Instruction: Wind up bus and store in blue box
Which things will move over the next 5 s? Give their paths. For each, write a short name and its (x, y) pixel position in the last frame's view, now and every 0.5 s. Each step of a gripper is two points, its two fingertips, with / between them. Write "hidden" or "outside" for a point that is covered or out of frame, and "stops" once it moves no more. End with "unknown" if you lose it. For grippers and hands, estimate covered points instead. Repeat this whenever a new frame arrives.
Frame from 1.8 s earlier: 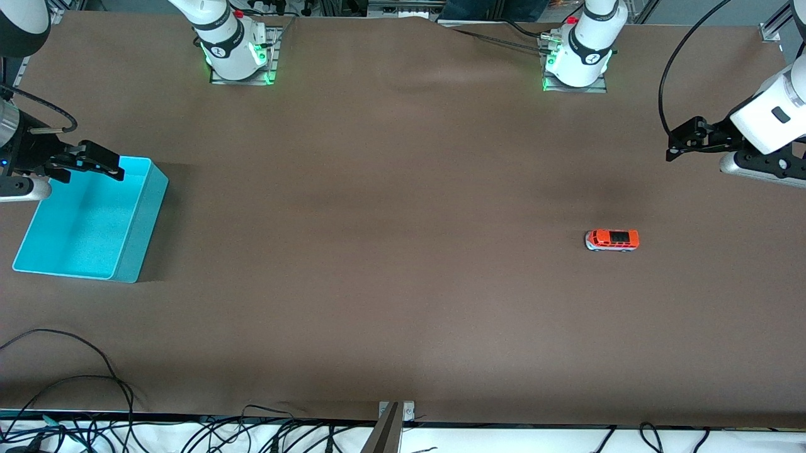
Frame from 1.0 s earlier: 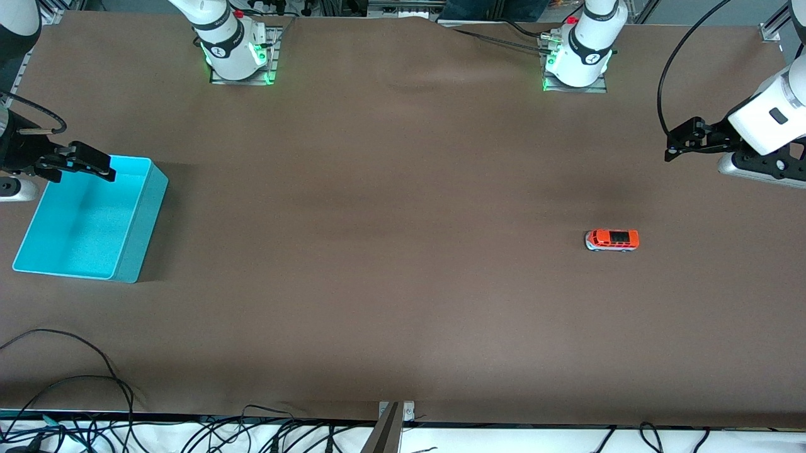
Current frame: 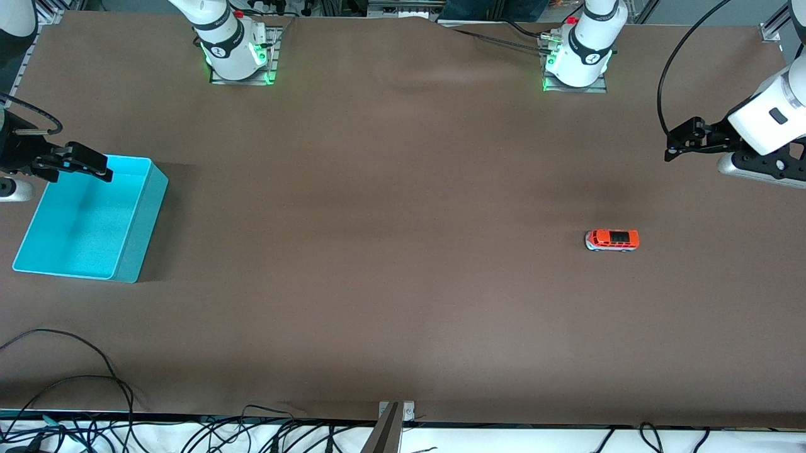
robot's left gripper: (668, 156)/(718, 166) (668, 156)/(718, 166) (668, 156)/(718, 166) (668, 156)/(718, 166) (671, 152)/(719, 170) (686, 161)/(726, 192) (678, 192)/(706, 228) (648, 206)/(668, 240) (626, 219)/(636, 253) (619, 227)/(623, 260) (614, 226)/(617, 258)

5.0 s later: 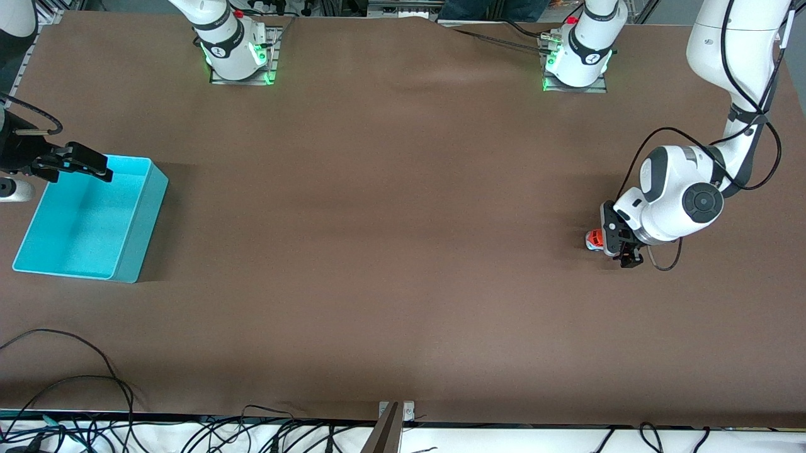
orange toy bus: (612, 239) (612, 240) (614, 240) (626, 240) (652, 236) (670, 233) (683, 232) (692, 231) (659, 230) (615, 230) (571, 230)
robot's left gripper: (614, 226)/(617, 258) (612, 232)/(614, 250) (612, 232)/(614, 250) (625, 232)/(627, 249) (653, 229)/(656, 246) (672, 226)/(675, 243) (683, 225)/(686, 242) (695, 224)/(698, 241) (697, 223)/(701, 241) (708, 213)/(713, 246) (713, 208)/(722, 245)

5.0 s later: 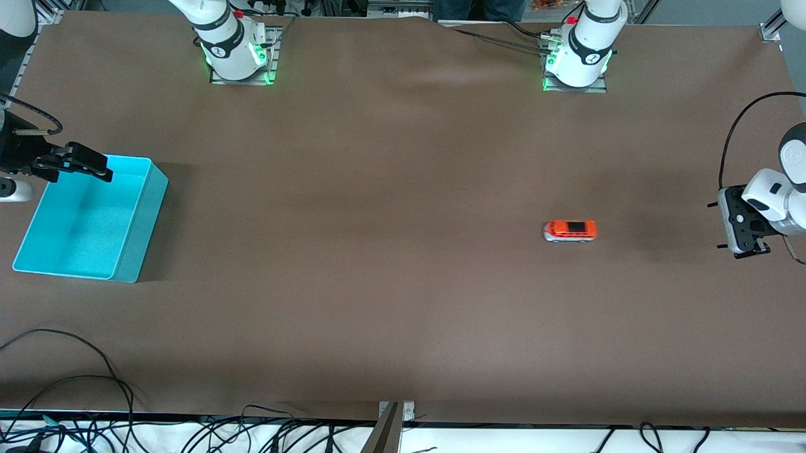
orange toy bus: (570, 230) (404, 228) (257, 227) (185, 229) stops
robot's left gripper: (713, 208)/(722, 245) (670, 203)/(686, 241) (644, 187)/(667, 222) (643, 185)/(674, 215) (645, 169)/(687, 194) (664, 144)/(713, 159) (662, 145)/(712, 155) stops
robot's right gripper: (59, 177)/(108, 177) (58, 177)/(107, 177) (62, 178)/(110, 178) (66, 180)/(114, 179) (70, 175)/(118, 173) (62, 173)/(110, 173) (58, 174)/(104, 176) (85, 186)/(127, 188) (112, 195)/(150, 196) (132, 201)/(168, 202) (146, 198)/(180, 201)

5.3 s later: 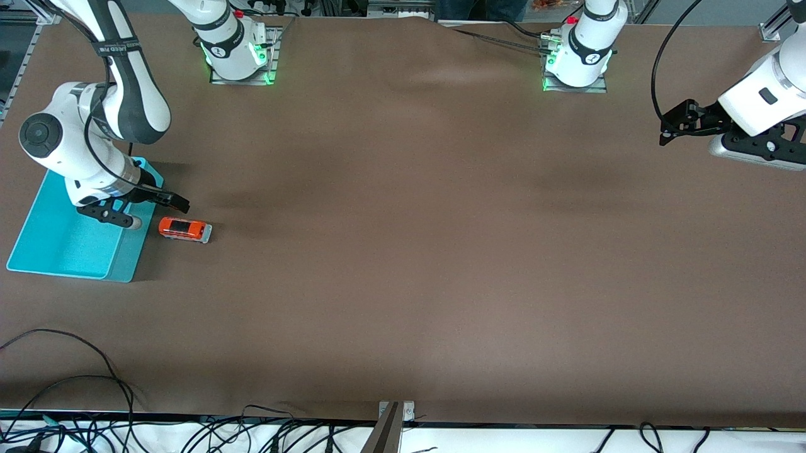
orange toy bus: (185, 229) (185, 229) (185, 229) (185, 229) (185, 230) (183, 232) (180, 234) (174, 233) (166, 229) (153, 224) (125, 215)
robot's right gripper: (154, 199)/(185, 209) (164, 205)/(188, 224) (171, 217)/(184, 243) (176, 217)/(186, 244) (181, 218)/(188, 246) (183, 220)/(189, 248) (181, 226)/(184, 245) (179, 229)/(182, 246) (175, 228)/(178, 244) (148, 215)/(154, 232) (85, 192)/(98, 207)

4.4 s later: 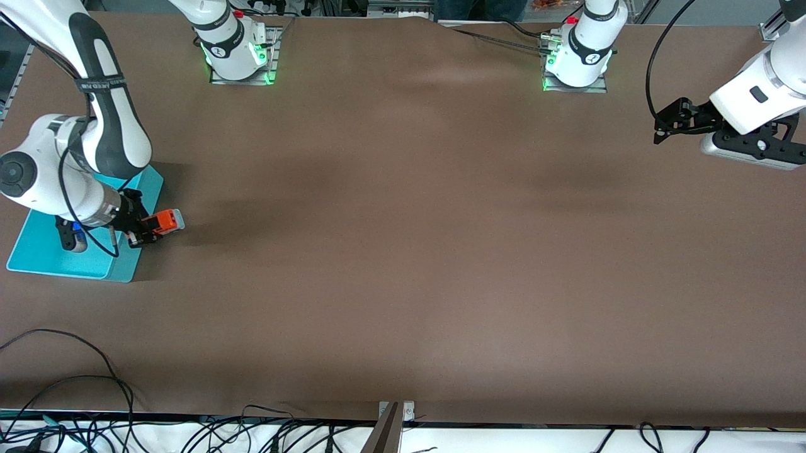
orange toy bus: (159, 225) (130, 216) (101, 207) (80, 201) (89, 206) stops
robot's right gripper: (153, 219)/(158, 236) (98, 195)/(110, 211) (64, 185)/(82, 196) (76, 199)/(94, 207) (87, 204)/(106, 209) (90, 206)/(108, 211) (69, 200)/(103, 210) (39, 179)/(77, 191) (55, 172)/(96, 180) (85, 169)/(124, 178) (96, 166)/(131, 174)

